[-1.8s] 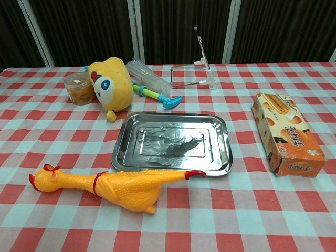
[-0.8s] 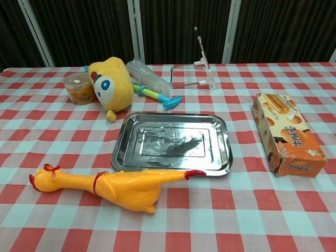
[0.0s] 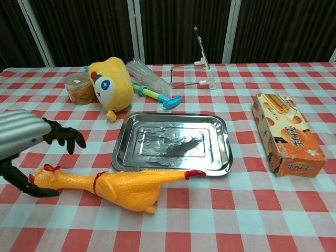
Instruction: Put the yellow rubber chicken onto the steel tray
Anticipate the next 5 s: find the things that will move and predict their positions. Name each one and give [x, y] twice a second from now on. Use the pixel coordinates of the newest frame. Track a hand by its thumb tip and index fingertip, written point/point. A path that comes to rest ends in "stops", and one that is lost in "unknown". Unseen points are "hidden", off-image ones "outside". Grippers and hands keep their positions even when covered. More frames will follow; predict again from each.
yellow rubber chicken: [118, 186] [118, 186] [119, 189] [121, 177] [115, 113] [141, 72] [171, 74] [195, 83] [199, 82] [205, 79] [211, 80]
left robot hand: [58, 193]/[84, 146] [83, 204]/[105, 161] [100, 203]/[114, 172] [105, 185]/[117, 160] [98, 120]/[112, 93] [129, 79]/[139, 50] [171, 80]/[176, 53] [204, 88]/[208, 62] [206, 86]/[210, 59] [212, 82]/[214, 56] [217, 83]/[220, 57]
right robot hand: outside outside outside outside outside [295, 74]/[277, 34] [277, 93]/[253, 44] [261, 110]/[232, 54] [273, 106]/[246, 47] [279, 111]/[252, 48] [275, 118]/[249, 57]

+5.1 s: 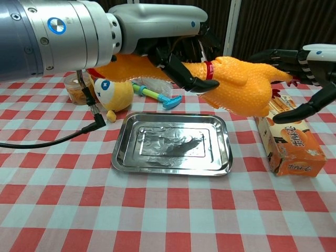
yellow rubber chicken: [212, 80] [212, 82] [213, 87] [214, 85] [214, 85] [220, 90] [223, 90] [225, 88] [220, 91] [196, 91] [160, 96]
left robot hand: [218, 83]/[220, 57] [219, 85]/[221, 59] [219, 91]/[221, 65] [219, 89]/[221, 63] [218, 88]/[221, 62] [225, 93]/[226, 67] [227, 93]/[227, 67] [230, 91]/[230, 65] [225, 93]/[225, 68] [199, 94]/[199, 70] [160, 99]/[159, 78]
right robot hand: [274, 120]/[248, 59] [267, 117]/[260, 71] [266, 115]/[261, 72] [271, 116]/[261, 70] [286, 134]/[250, 69] [278, 131]/[244, 67] [267, 114]/[256, 75] [268, 112]/[256, 74] [279, 124]/[250, 74] outside outside

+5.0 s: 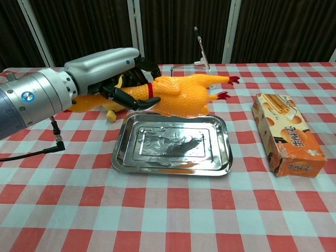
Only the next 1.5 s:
yellow rubber chicken: [160, 96] [162, 118] [161, 138] [160, 141]
left robot hand: [160, 99]/[159, 78] [163, 122]/[161, 104] [160, 148]/[171, 100] [103, 120]/[114, 58]

